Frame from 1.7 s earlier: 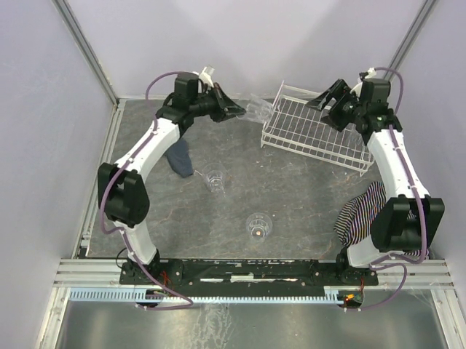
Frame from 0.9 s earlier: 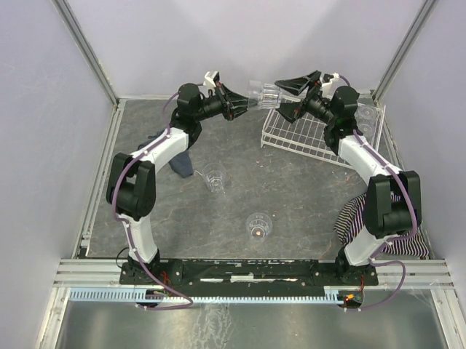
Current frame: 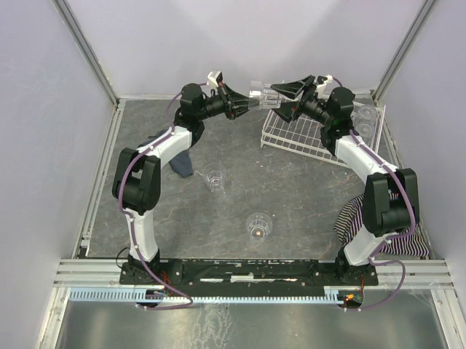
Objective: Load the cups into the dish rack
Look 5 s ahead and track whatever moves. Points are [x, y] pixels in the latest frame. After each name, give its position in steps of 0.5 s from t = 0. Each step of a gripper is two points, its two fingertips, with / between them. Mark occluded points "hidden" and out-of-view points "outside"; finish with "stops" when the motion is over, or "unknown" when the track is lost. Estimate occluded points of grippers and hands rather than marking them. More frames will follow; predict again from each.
clear plastic cup: [265, 96] [273, 96] [296, 98] [309, 98] [320, 111] [334, 122] [340, 122] stops
robot's left gripper: [258, 102]/[258, 102] [247, 114]/[249, 103] [227, 129]/[233, 120] [221, 129]/[228, 121] [221, 129]/[228, 120] [222, 130]/[229, 122] [222, 131]/[229, 122] [222, 131]/[229, 122] [222, 131]/[229, 122] [221, 131]/[228, 123] [208, 144]/[217, 137]
robot's right gripper: [270, 89]/[267, 105] [274, 91]/[276, 106] [294, 86]/[305, 98] [307, 88]/[323, 95] [313, 104]/[331, 109] [329, 116]/[347, 121] [336, 117]/[354, 122] [334, 118]/[352, 123] [331, 124]/[349, 129] [330, 122]/[350, 128] [331, 118]/[353, 125]

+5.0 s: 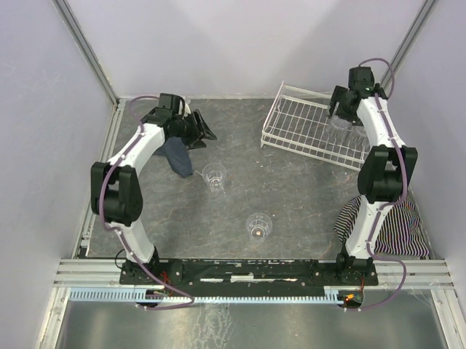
clear plastic cup: [215, 177] [215, 177] [215, 177] [214, 175] [225, 149] [240, 110] [243, 97] [243, 100] [244, 102] stops
robot's left gripper: [206, 145]/[216, 138] [198, 163]/[207, 160] [200, 173]/[209, 171] [203, 176]/[204, 176] [220, 153]/[220, 153] [232, 118]/[232, 118] [238, 107]/[238, 107] [238, 110]/[238, 110] [239, 112]/[239, 112] stops
robot's right gripper: [332, 117]/[354, 124] [342, 98]/[366, 106] [343, 101]/[367, 110] [338, 103]/[362, 112] [300, 101]/[317, 113] [276, 97]/[281, 116] [260, 94]/[260, 114] [259, 89]/[256, 109] [249, 92]/[248, 112] stops

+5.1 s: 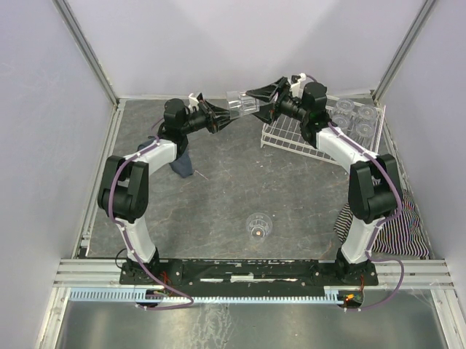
clear plastic cup: [339, 123] hidden [339, 123] [339, 123] [338, 124] [336, 125] [326, 130] [322, 133] stops
clear plastic cup: [242, 104] [263, 95] [296, 89] [304, 94] [308, 99] [310, 104] [298, 107] [297, 110] [296, 112] [293, 115] [292, 117]
white wire dish rack: [323, 129] [323, 129] [323, 129] [323, 129] [322, 130] [320, 131] [311, 134] [307, 137] stops
clear plastic cup: [366, 116] [366, 116] hidden hidden hidden hidden hidden hidden hidden [344, 117] [344, 117]
clear plastic cup: [343, 109] [343, 109] [343, 109] [342, 110] [341, 110] [339, 111] [327, 114] [321, 115] [320, 116] [320, 116] hidden
robot's left gripper: [239, 115]/[239, 113] [240, 115]/[243, 97] [243, 114]/[256, 106] [254, 124]/[269, 122] [263, 121]/[268, 121] [262, 127]/[262, 127] [253, 139]/[254, 139] [251, 148]/[253, 148] [248, 151]/[259, 151] [236, 133]/[261, 131] [227, 123]/[250, 118]
robot's right gripper: [248, 94]/[249, 109] [271, 81]/[277, 95] [297, 77]/[312, 86] [304, 92]/[320, 99] [308, 92]/[324, 99] [310, 93]/[326, 99] [296, 96]/[314, 98] [292, 101]/[310, 101] [289, 105]/[306, 105] [286, 109]/[303, 110] [285, 114]/[302, 114]

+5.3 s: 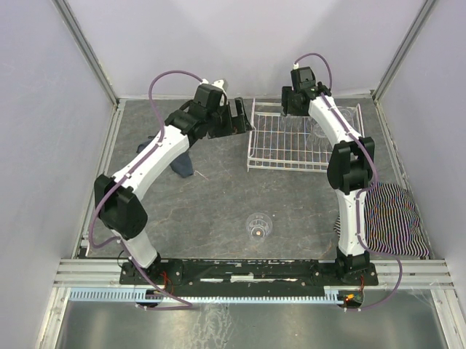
clear plastic cup: [258, 226] [258, 226] [258, 226] [258, 226] [256, 226] [254, 226] [246, 177] [255, 133] [262, 111] [262, 103] [260, 99]
robot's left gripper: [228, 133]/[251, 128] [222, 155]/[244, 152] [224, 180]/[247, 182] [228, 204]/[247, 210] [232, 215]/[249, 223] [243, 219]/[247, 220] [247, 192]/[247, 192] [246, 134]/[246, 134] [252, 114]/[252, 114] [254, 109]/[254, 109] [254, 108]/[254, 108]
robot's right gripper: [285, 114]/[302, 114] [284, 114]/[304, 114] [286, 105]/[308, 105] [301, 92]/[327, 93] [308, 101]/[334, 102] [313, 101]/[340, 103] [303, 101]/[328, 103] [284, 98]/[295, 112] [281, 93]/[279, 113] [277, 90]/[272, 110] [277, 90]/[273, 109]

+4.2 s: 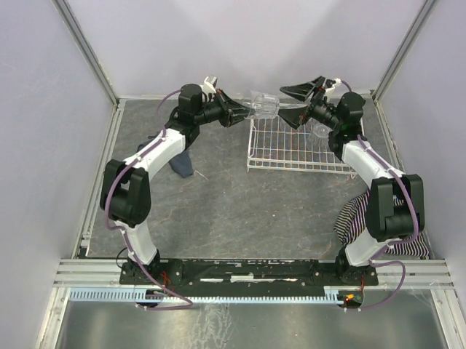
clear plastic cup: [264, 105] [261, 101] [259, 97] [259, 97] [260, 99] [258, 101] [258, 102] [269, 113] [293, 129] [298, 136] [295, 136]
robot's left gripper: [254, 112]/[254, 112] [254, 107]/[254, 107] [254, 104]/[254, 104] [254, 105]/[254, 105] [254, 106]/[254, 106] [253, 107]/[253, 107] [251, 114]/[252, 109] [234, 126]/[238, 118] [228, 133]/[233, 125] [226, 135]/[232, 127] [224, 130]/[230, 122]
robot's right gripper: [280, 91]/[275, 111] [277, 88]/[272, 108] [272, 94]/[270, 114] [273, 92]/[269, 112] [269, 93]/[264, 113] [266, 94]/[263, 108] [264, 95]/[263, 110] [273, 105]/[279, 118] [290, 126]/[307, 132] [291, 133]/[309, 135] [288, 133]/[306, 133]

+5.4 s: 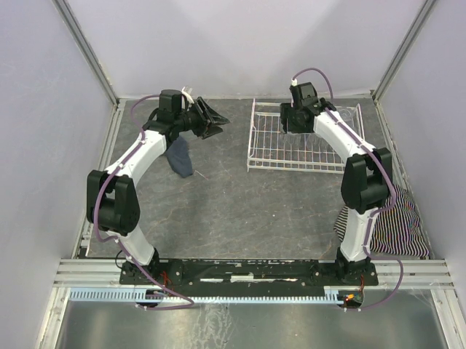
clear plastic cup: [321, 134] [321, 134] [321, 134] [321, 134] [321, 134] [321, 134] [321, 134] [321, 127] [320, 122] stops
clear plastic cup: hidden hidden [293, 115] [293, 115] [293, 115] [293, 115] [293, 115] [291, 110] [290, 107] stops
clear plastic cup: [292, 135] [292, 135] [292, 134] [292, 133] [292, 133] [292, 133] [292, 133] [293, 127] [293, 123] stops
white wire dish rack: [306, 138] [306, 138] [306, 138] [306, 138] [306, 138] [306, 138] [306, 138] [306, 132] [307, 128] stops
clear plastic cup: hidden hidden hidden hidden hidden [346, 135] hidden hidden hidden hidden [344, 119]
clear plastic cup: [344, 117] [344, 117] [344, 117] hidden [344, 117] [344, 117] [344, 117] [341, 109] [339, 104] stops
clear plastic cup: hidden hidden hidden hidden [320, 116] [320, 116] [320, 116] [318, 109] [317, 104] stops
robot's left gripper: [222, 129]/[228, 121] [222, 129]/[228, 121] [220, 131]/[226, 123] [195, 131]/[211, 117] [174, 147]/[190, 132] [175, 147]/[191, 133] [176, 150]/[192, 135] [175, 148]/[192, 133] [174, 148]/[190, 133] [155, 159]/[174, 147] [139, 177]/[160, 168]
robot's right gripper: [284, 132]/[301, 131] [283, 133]/[303, 131] [282, 130]/[305, 128] [299, 115]/[326, 114] [342, 156]/[342, 156] [340, 171]/[340, 171] [331, 173]/[331, 173] [329, 173]/[329, 173] [325, 159]/[325, 159] [329, 148]/[353, 155] [330, 158]/[357, 166]

